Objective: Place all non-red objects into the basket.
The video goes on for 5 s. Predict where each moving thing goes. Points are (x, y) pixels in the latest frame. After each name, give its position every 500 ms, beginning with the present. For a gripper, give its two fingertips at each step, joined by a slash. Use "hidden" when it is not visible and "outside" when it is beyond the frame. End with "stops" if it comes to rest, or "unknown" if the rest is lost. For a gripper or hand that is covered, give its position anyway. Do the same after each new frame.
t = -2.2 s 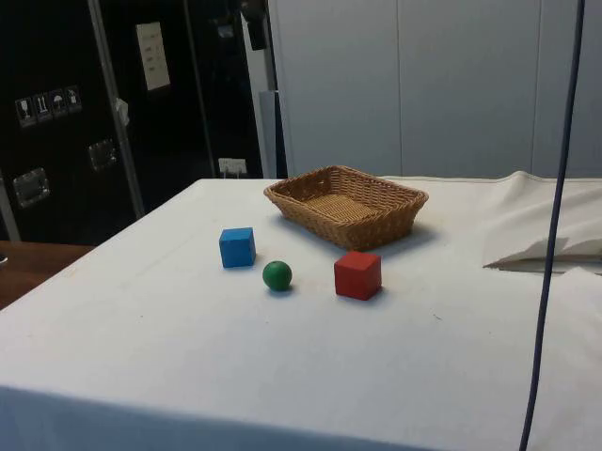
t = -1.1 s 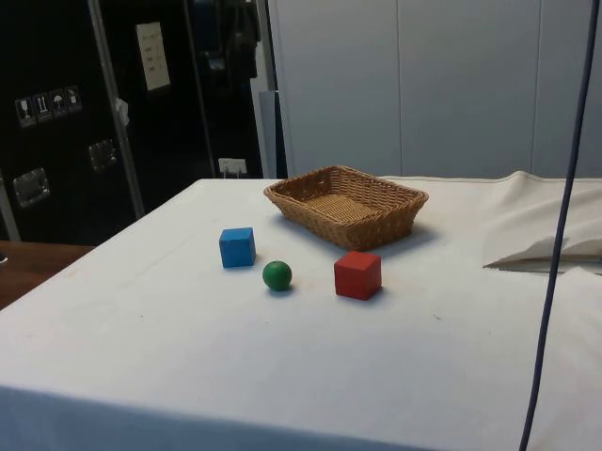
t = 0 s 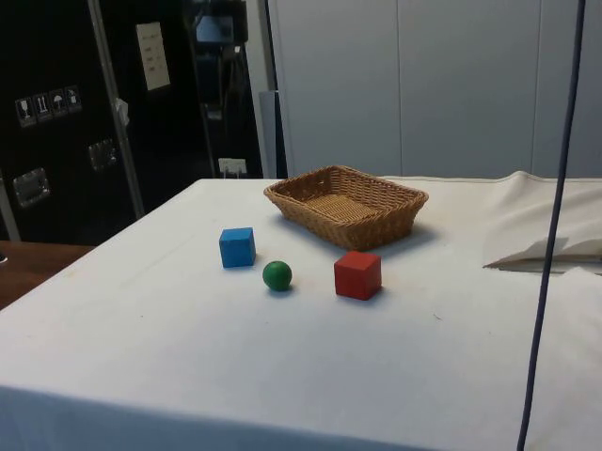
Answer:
blue cube: (237, 247) (237, 247) (237, 247) (237, 247) (237, 247) (237, 247) (237, 247) (237, 247) (238, 247) (237, 243) (238, 223)
black robot gripper: (214, 124)/(233, 116) (213, 160)/(227, 148) (216, 188)/(227, 173) (218, 208)/(227, 191) (221, 225)/(229, 205) (225, 238)/(234, 216) (230, 244)/(241, 221) (231, 249)/(242, 225) (231, 254)/(239, 233) (230, 251)/(237, 232) (231, 231)/(239, 212)

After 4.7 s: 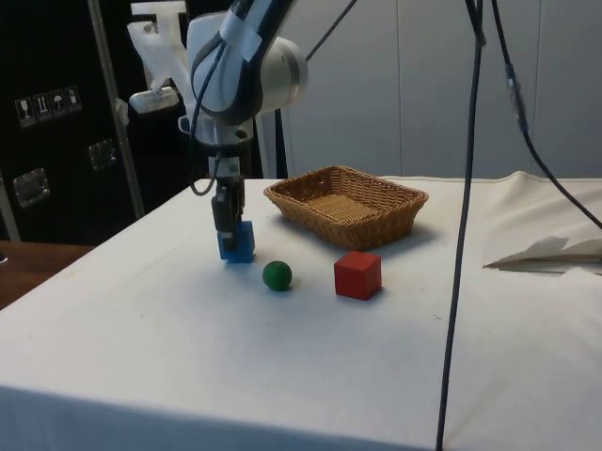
blue cube: (236, 241) (239, 212) (243, 183) (246, 168) (253, 160) (262, 161) (274, 163) (287, 163) (300, 163) (310, 170) (317, 182)
black robot gripper: (229, 248)/(236, 229) (233, 219)/(240, 201) (236, 190)/(245, 173) (239, 174)/(249, 158) (244, 164)/(256, 150) (252, 166)/(265, 152) (265, 168)/(278, 153) (278, 169)/(291, 154) (292, 168)/(304, 153) (299, 172)/(312, 156) (301, 177)/(317, 160)

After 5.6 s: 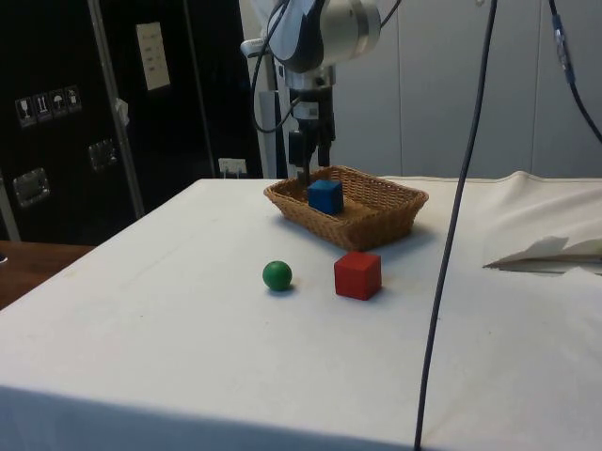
black robot gripper: (304, 184)/(324, 165) (302, 171)/(322, 154) (303, 164)/(323, 148) (297, 169)/(318, 151) (288, 179)/(309, 161) (278, 190)/(301, 172) (272, 200)/(294, 180) (268, 210)/(290, 188) (266, 225)/(288, 202) (266, 243)/(288, 220) (265, 261)/(287, 238)

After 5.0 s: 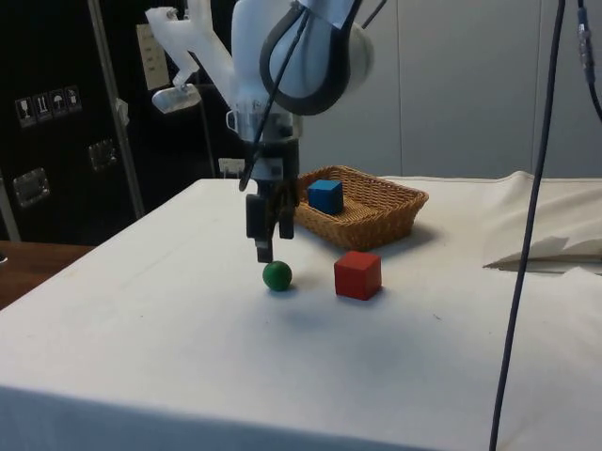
green ball: (277, 275) (277, 275) (277, 275) (280, 274) (278, 257) (285, 228) (294, 209) (310, 200) (323, 195) (333, 193) (342, 195)
black robot gripper: (265, 261)/(287, 238) (266, 273)/(287, 249) (266, 286)/(288, 259) (274, 289)/(284, 273) (272, 273)/(282, 257) (278, 244)/(289, 229) (288, 224)/(298, 210) (304, 214)/(313, 201) (318, 208)/(326, 194) (329, 205)/(336, 192) (339, 207)/(345, 193)

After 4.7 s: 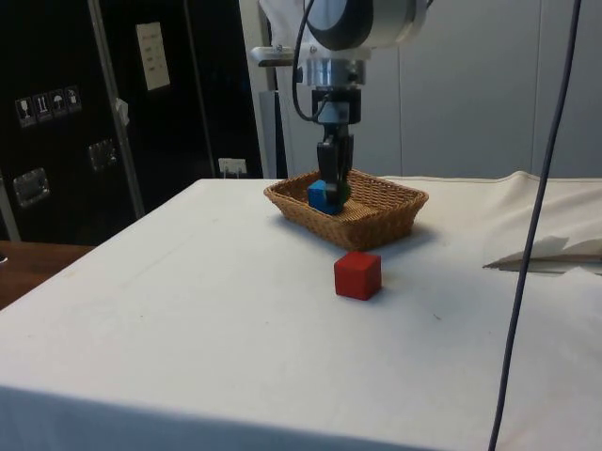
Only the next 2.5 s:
green ball: (338, 192) (345, 198) (353, 207) (363, 217) (372, 221) (372, 221)
black robot gripper: (333, 204)/(340, 191) (341, 209)/(348, 196) (347, 213)/(355, 200) (350, 211)/(360, 197) (341, 204)/(354, 188) (322, 190)/(337, 178)

